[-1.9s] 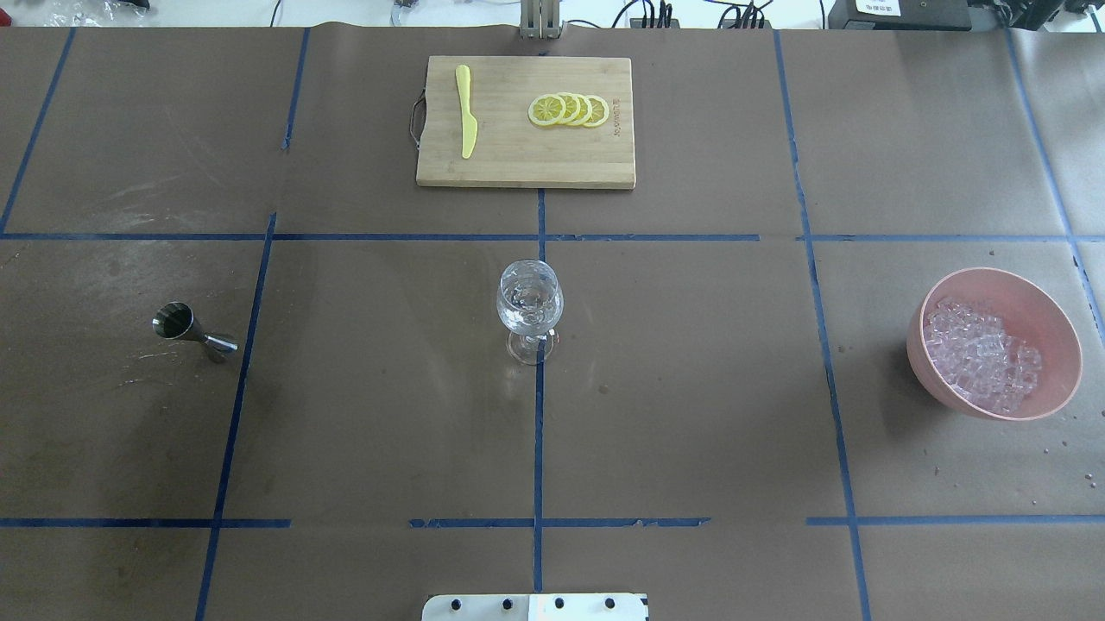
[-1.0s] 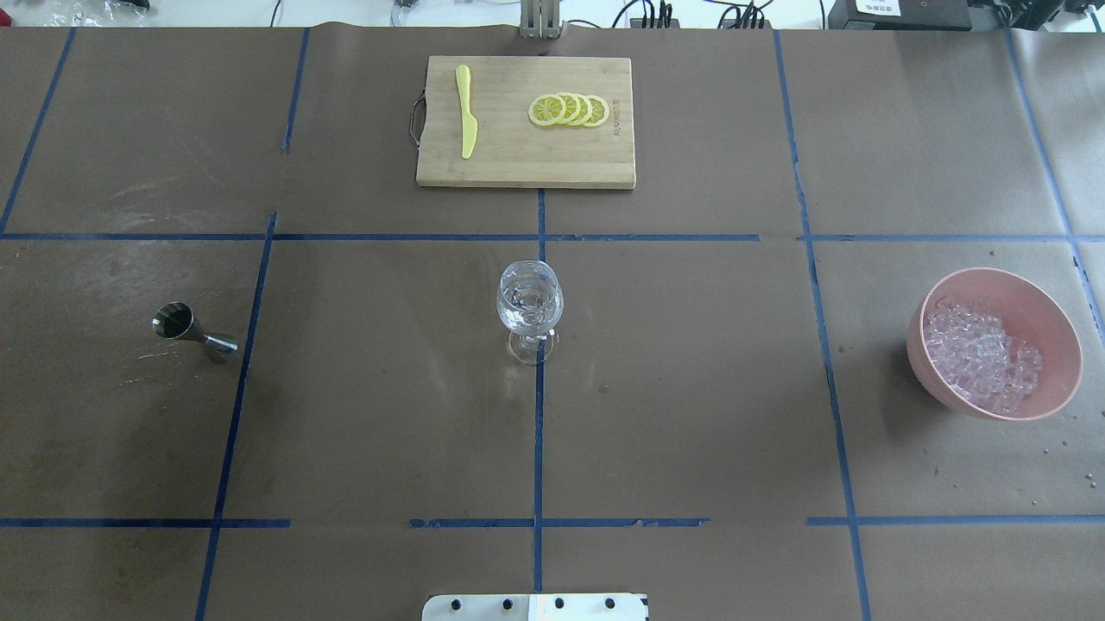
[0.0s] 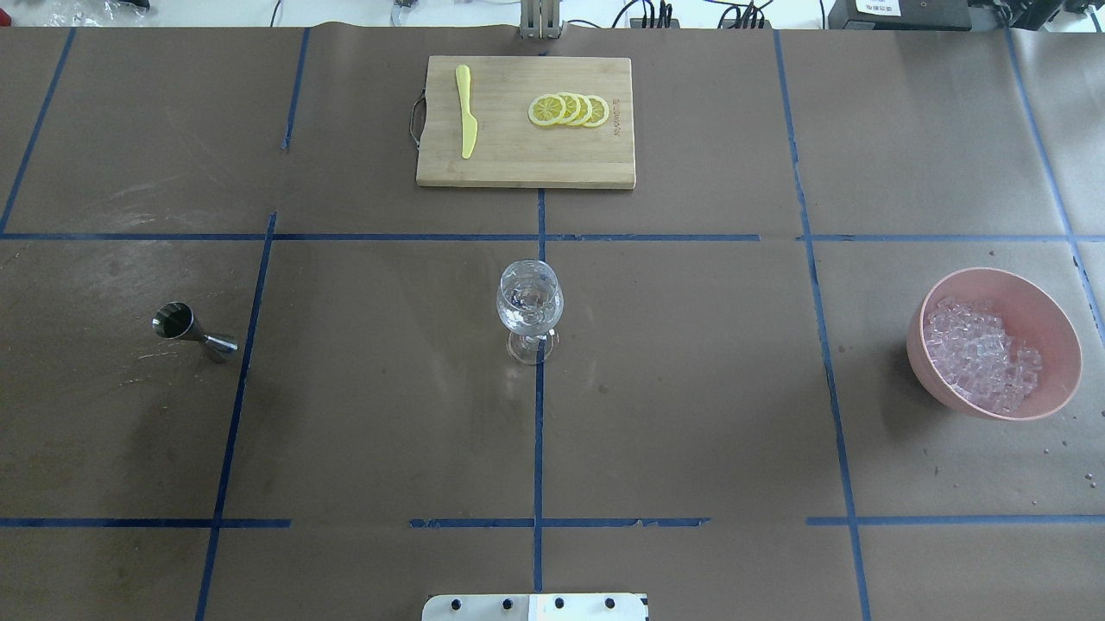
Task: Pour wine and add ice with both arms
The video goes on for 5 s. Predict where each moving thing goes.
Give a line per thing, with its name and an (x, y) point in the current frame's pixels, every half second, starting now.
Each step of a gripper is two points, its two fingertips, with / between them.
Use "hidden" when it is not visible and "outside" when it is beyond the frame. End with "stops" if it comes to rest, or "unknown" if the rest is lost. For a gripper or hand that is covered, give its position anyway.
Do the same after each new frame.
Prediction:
robot's left gripper: outside outside outside/(46, 188) (84, 251)/(142, 259) (85, 318)/(149, 333) (107, 370)/(171, 388) (120, 389)/(182, 401) (139, 378)/(201, 387) (161, 375)/(225, 384) (157, 363)/(222, 371) (157, 347)/(222, 353)

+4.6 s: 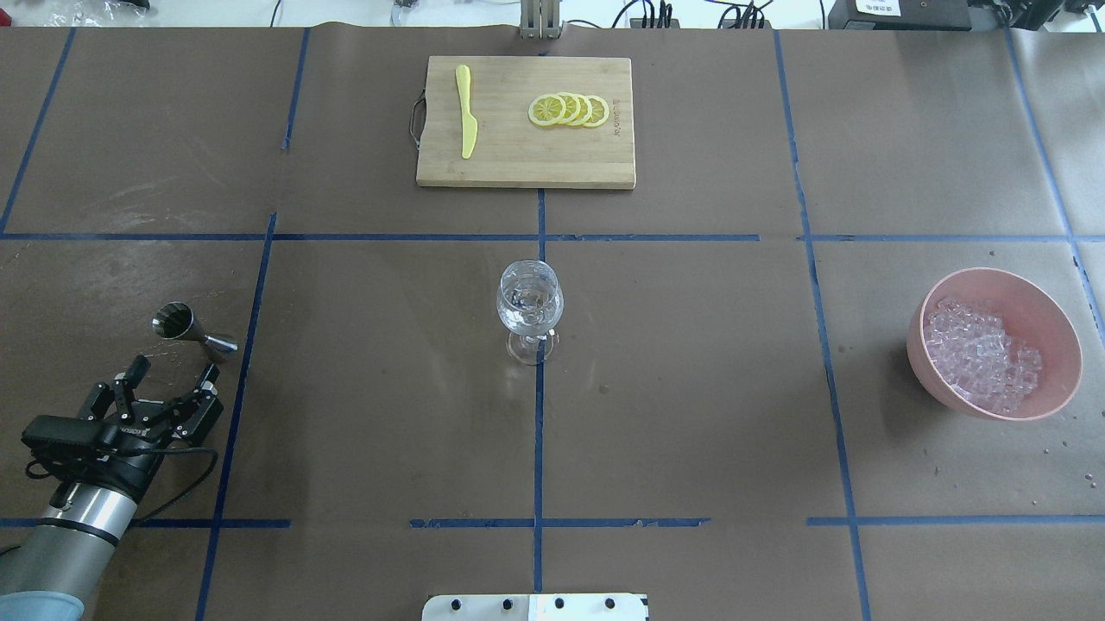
steel jigger: (192, 331) (192, 331) (192, 331) (192, 331) (202, 327) (212, 324) (233, 310) (282, 270) (332, 229) (370, 213) (398, 218)
robot's left gripper: (152, 358)/(217, 365) (162, 345)/(227, 351) (162, 331)/(224, 336) (169, 326)/(228, 330) (182, 325)/(228, 329) (212, 322)/(237, 325) (230, 311)/(245, 313) (243, 269)/(259, 272) (339, 230)/(356, 234) (381, 199)/(400, 207) (399, 208)/(418, 217)

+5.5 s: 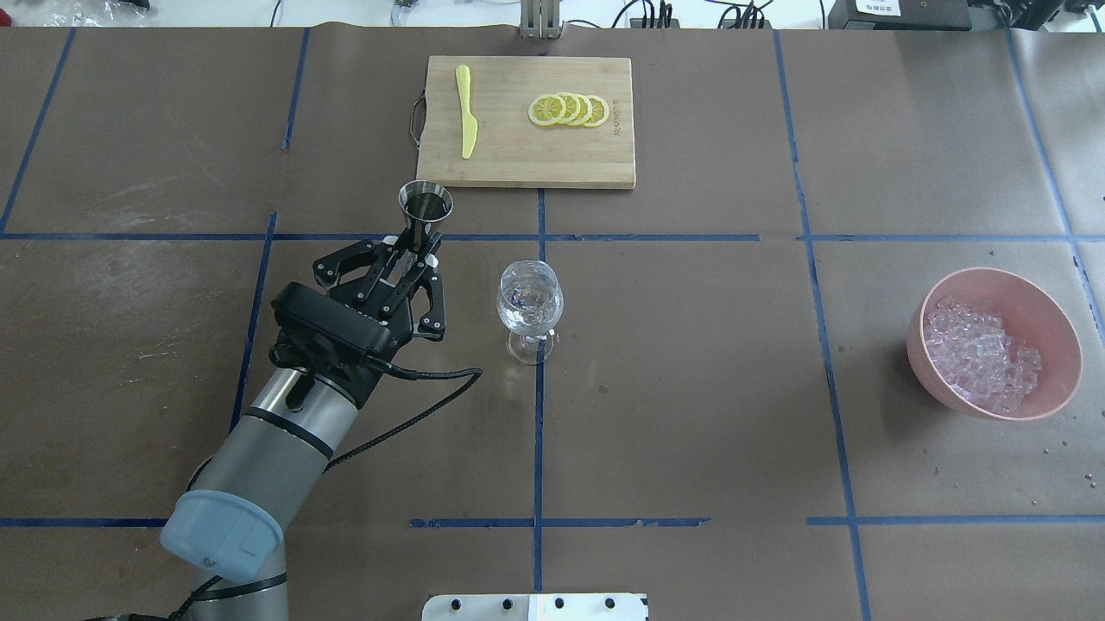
steel jigger: (423, 223) (456, 253) (472, 266) (467, 252) (464, 238) (464, 221) (469, 220) (473, 226) (475, 229) (477, 231) (480, 222)
robot's left gripper: (423, 223)/(441, 233) (461, 246)/(475, 261) (469, 260)/(478, 277) (459, 239)/(466, 257) (451, 224)/(458, 241) (447, 202)/(454, 220) (451, 204)/(456, 222) (456, 206)/(459, 224) (459, 205)/(461, 223) stops

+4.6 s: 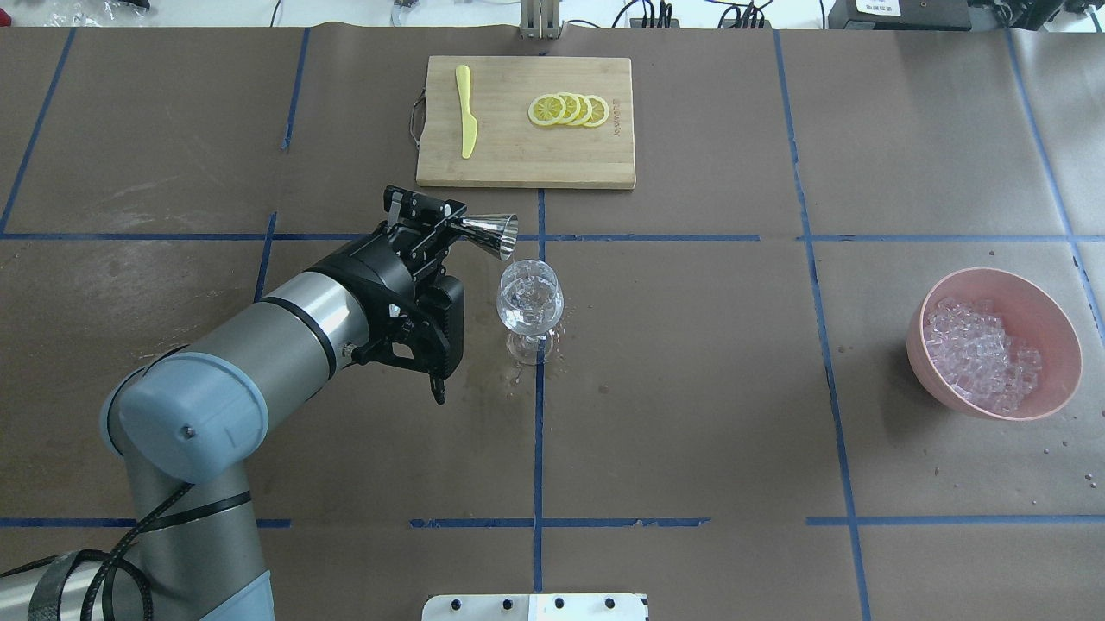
steel jigger: (478, 231) (470, 215) (398, 198) (289, 219) (147, 253) (71, 270) (53, 283) (56, 299) (72, 322) (95, 348) (103, 357)
robot's left gripper: (464, 204)/(463, 222) (457, 195)/(461, 214) (386, 179)/(396, 196) (279, 208)/(292, 224) (143, 252)/(160, 264) (62, 265)/(80, 273) (80, 290)/(96, 295) (62, 291)/(80, 294) (93, 332)/(110, 335) (112, 353)/(128, 357) (117, 357)/(133, 361)

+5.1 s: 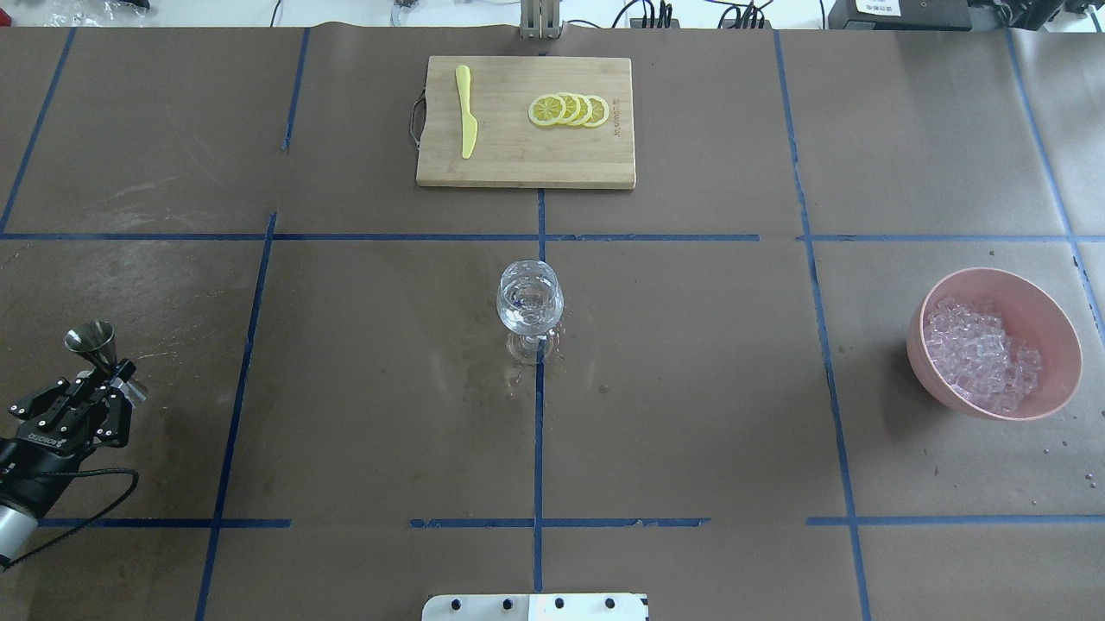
steel jigger: (104, 357) (104, 357) (104, 357) (104, 357) (105, 357) (110, 360) (119, 364) (126, 367) (130, 369) (135, 371) (138, 376)
robot's left gripper: (117, 357)/(133, 361) (117, 356)/(132, 360) (117, 356)/(132, 360) (117, 356)/(132, 360) (119, 356)/(134, 360) (120, 357)/(139, 362) (124, 360)/(145, 365) (133, 362)/(150, 367) (139, 365)/(155, 369) (143, 369)/(160, 373) (146, 371)/(167, 376)

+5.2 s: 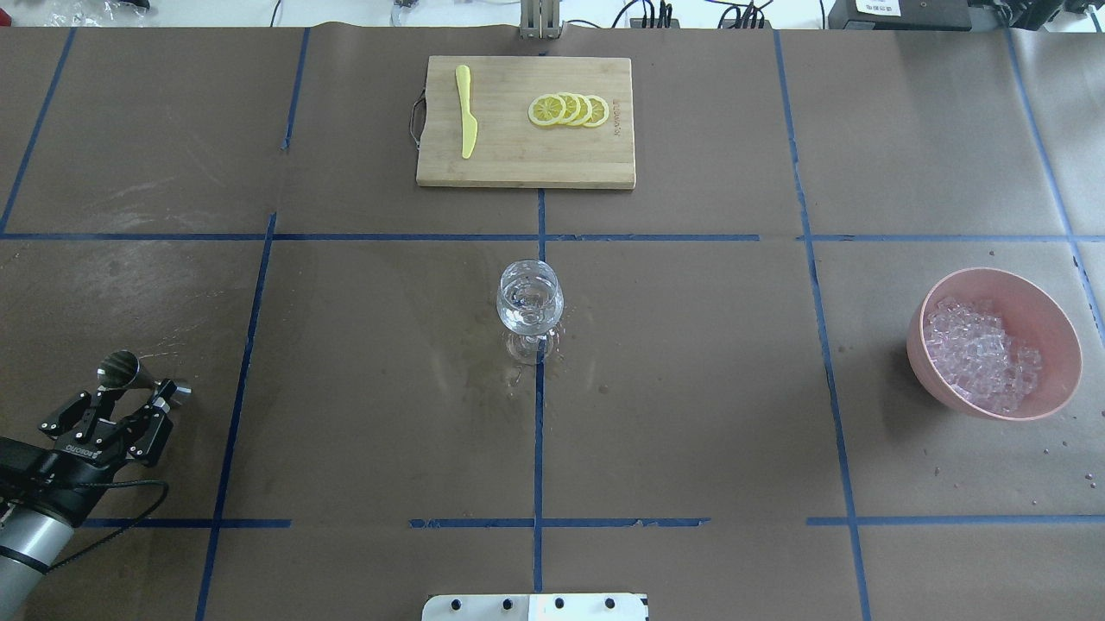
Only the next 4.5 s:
robot's left gripper: (139, 371)/(173, 380) (142, 377)/(178, 389) (117, 386)/(153, 401) (77, 400)/(121, 425) outside/(55, 396) outside/(11, 315) outside outside stops
robot's right gripper: outside outside outside outside outside outside outside (1020, 313)/(1085, 310) (978, 350)/(1043, 353) (982, 353)/(1040, 356)

